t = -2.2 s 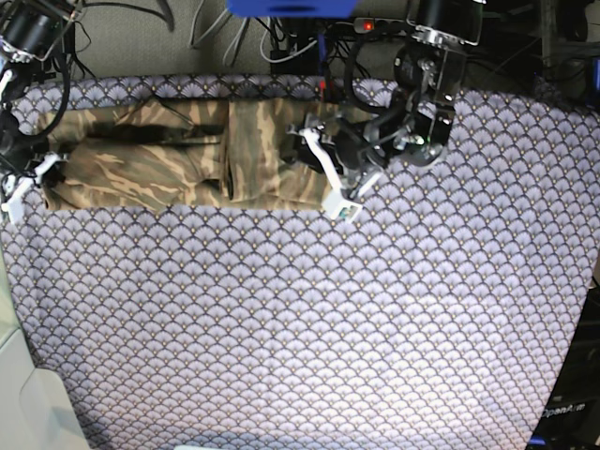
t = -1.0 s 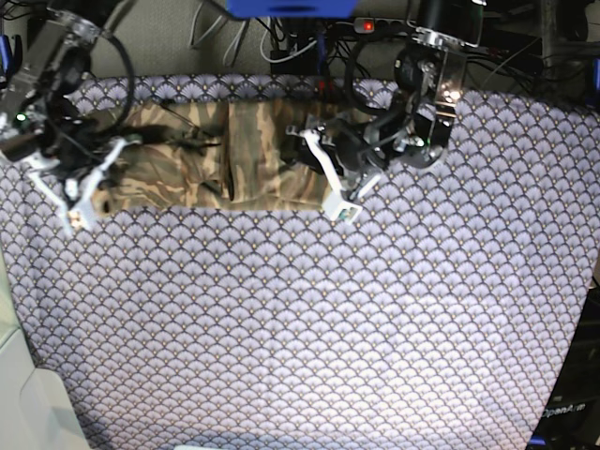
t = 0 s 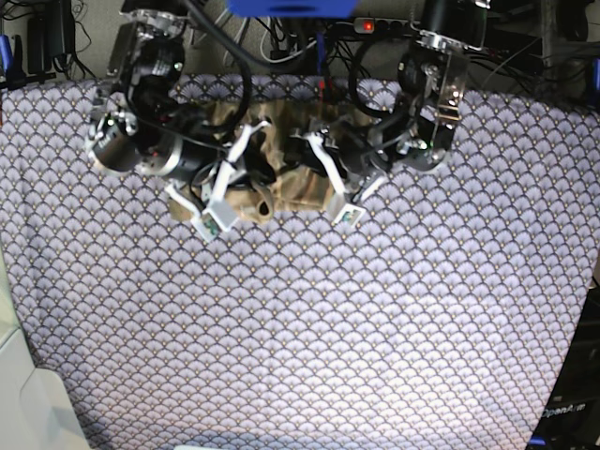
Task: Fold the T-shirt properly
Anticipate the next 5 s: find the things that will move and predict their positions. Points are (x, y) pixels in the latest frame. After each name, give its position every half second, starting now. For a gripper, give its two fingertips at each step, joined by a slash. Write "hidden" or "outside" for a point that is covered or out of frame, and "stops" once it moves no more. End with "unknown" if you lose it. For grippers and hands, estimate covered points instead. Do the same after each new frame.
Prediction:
camouflage T-shirt: (270, 158) (276, 157) (282, 157) (284, 156) (285, 157) (286, 157) (283, 156) stops
robot's left gripper: (313, 166)/(289, 157) (339, 177)/(315, 171) (398, 177)/(374, 175) (435, 154)/(413, 155) (436, 158)/(413, 158) (436, 148)/(413, 147) (436, 147)/(413, 146) (440, 143)/(417, 141) (395, 120)/(395, 120) (354, 112)/(354, 112) (336, 118)/(336, 118)
robot's right gripper: (266, 183)/(262, 185) (296, 192)/(293, 194) (322, 179)/(318, 182) (330, 177)/(328, 179) (354, 170)/(351, 172) (338, 177)/(328, 184) (364, 187)/(349, 204) (226, 209)/(223, 212) (145, 219)/(144, 220) (130, 202)/(129, 203) (131, 198)/(130, 198)

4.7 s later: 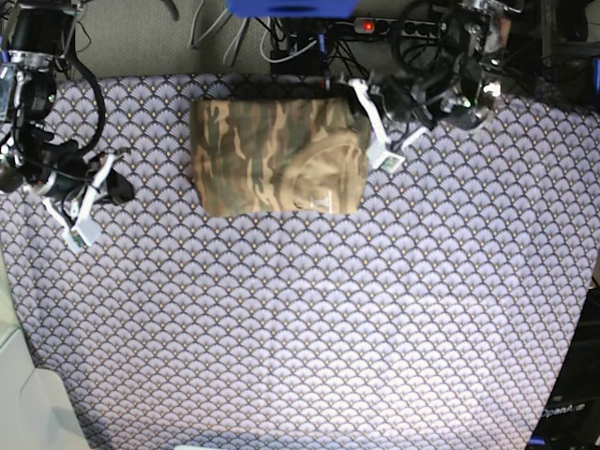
camouflage T-shirt: (279, 156) (278, 157) (274, 159) (270, 161) (268, 163) (268, 166) (269, 167) (270, 168) (269, 168) (258, 175) (256, 178)
robot's left gripper: (345, 108)/(345, 108) (337, 118)/(337, 118) (330, 122)/(330, 122) (319, 130)/(319, 130) (322, 129)/(322, 129) (322, 145)/(322, 145) (314, 194)/(314, 193) (312, 228)/(312, 227) (360, 195)/(360, 195) (295, 227)/(295, 227) (290, 242)/(290, 242)
robot's right gripper: (131, 198)/(130, 199) (132, 190)/(131, 191) (150, 210)/(149, 211) (186, 225)/(185, 226) (205, 235)/(204, 236) (192, 195)/(191, 196) (209, 144)/(208, 145) (211, 117)/(210, 118) (166, 165)/(165, 166) (185, 155)/(183, 156) (182, 145)/(181, 146)

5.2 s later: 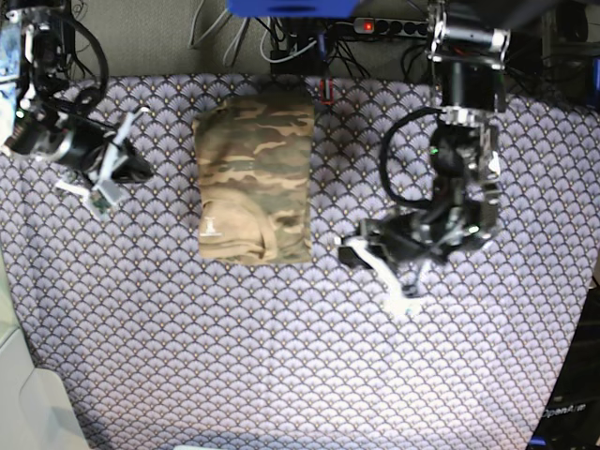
robot's left gripper: (328, 253)/(328, 253) (381, 199)/(381, 199) (409, 174)/(409, 174) (409, 171)/(409, 171) (408, 171)/(408, 171) (407, 172)/(407, 172) (408, 171)/(407, 171) (407, 172)/(407, 172) (407, 171)/(407, 171) (410, 181)/(410, 181) (421, 133)/(421, 133)
robot's right gripper: (156, 172)/(155, 173) (204, 155)/(203, 156) (248, 135)/(247, 136) (239, 128)/(239, 129) (262, 138)/(261, 140) (287, 125)/(287, 126) (290, 135)/(289, 137) (243, 212)/(242, 213) (250, 203)/(249, 204) (173, 221)/(172, 222) (64, 120)/(62, 120)

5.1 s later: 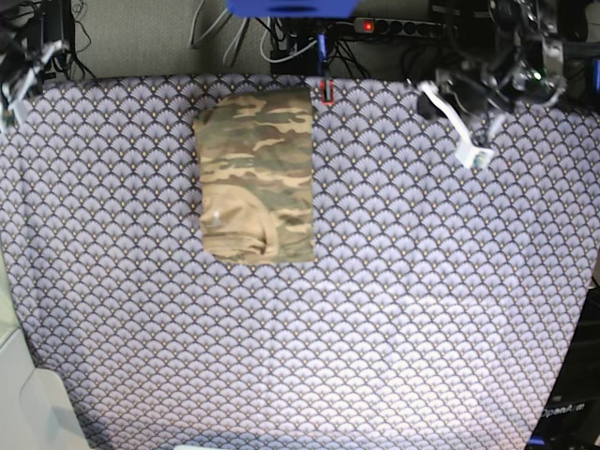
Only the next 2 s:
robot's left gripper: (419, 118)/(419, 118) (379, 42)/(379, 42) outside outside (379, 10)/(379, 10)
robot's right gripper: (49, 104)/(48, 104) (44, 30)/(42, 30) outside outside outside

